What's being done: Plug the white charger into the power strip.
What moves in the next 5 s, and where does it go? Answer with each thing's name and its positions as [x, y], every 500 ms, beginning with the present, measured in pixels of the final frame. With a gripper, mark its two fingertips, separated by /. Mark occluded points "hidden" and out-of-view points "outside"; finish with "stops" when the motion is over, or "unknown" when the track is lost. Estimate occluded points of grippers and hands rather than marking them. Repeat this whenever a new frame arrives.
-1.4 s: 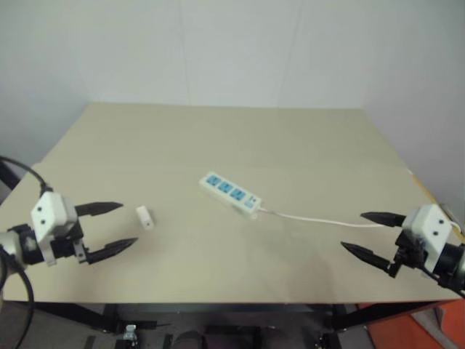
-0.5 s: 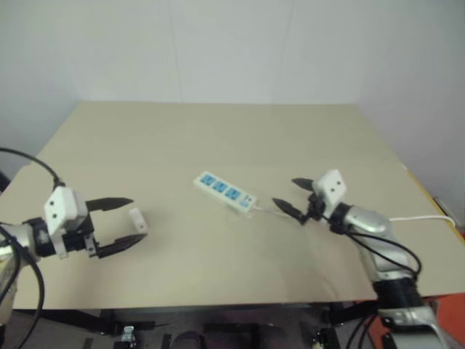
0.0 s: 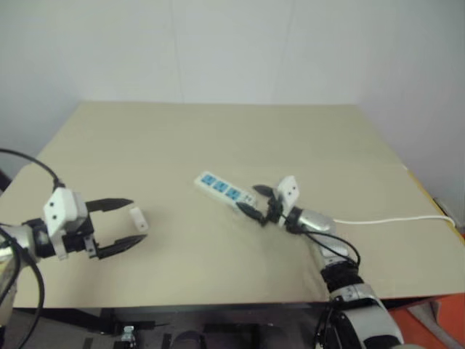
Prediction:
white power strip with blue sockets: [225, 192] [220, 193] [214, 194] [211, 202] [205, 232] [204, 243] stops
white charger: [139, 220] [133, 222] [128, 225] [129, 223] [132, 221] [134, 220] [137, 220] hidden hidden hidden [198, 185]
left gripper: [134, 201]/[147, 235] [134, 202]/[147, 235] [133, 202]/[146, 235] [132, 185]/[143, 220] [147, 185]/[132, 217] [151, 201]/[117, 219] [147, 211]/[109, 224] [153, 212]/[116, 228] [154, 214]/[121, 230] [144, 217]/[130, 223] [206, 180]/[199, 192]
right gripper: [251, 187]/[235, 203] [243, 189]/[227, 205] [234, 192]/[219, 208] [233, 197]/[220, 220] [227, 220]/[219, 248] [226, 230]/[220, 258] [230, 229]/[224, 257] stops

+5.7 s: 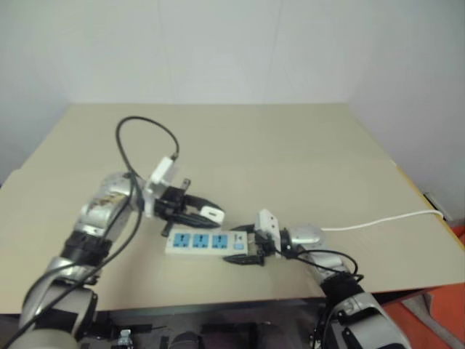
white charger: [212, 217] [219, 225] [224, 230] [224, 229] [222, 231] [221, 235] [221, 236] stops
left gripper: [224, 211]/[220, 226] [231, 220]/[228, 234] [235, 225]/[233, 238] [235, 223]/[235, 235] [232, 225]/[233, 238] [231, 229]/[231, 242] [231, 230]/[231, 243] [230, 231]/[230, 243] [231, 232]/[231, 245] [231, 232]/[231, 245] [228, 232]/[228, 249]

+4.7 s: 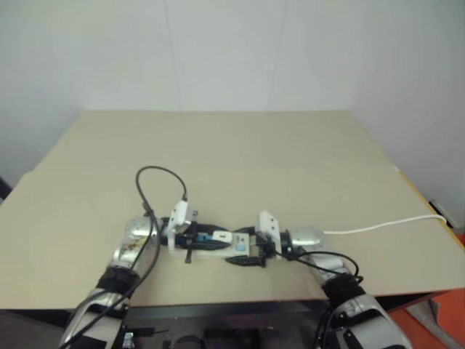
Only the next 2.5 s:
left gripper: [232, 233]/[232, 245] [226, 232]/[225, 251] [221, 230]/[218, 257] [205, 214]/[199, 246] [187, 205]/[179, 240] [177, 214]/[170, 250]
right gripper: [230, 233]/[225, 260] [229, 233]/[223, 260] [229, 233]/[222, 260] [229, 232]/[223, 261] [261, 228]/[254, 258] [305, 222]/[297, 252]

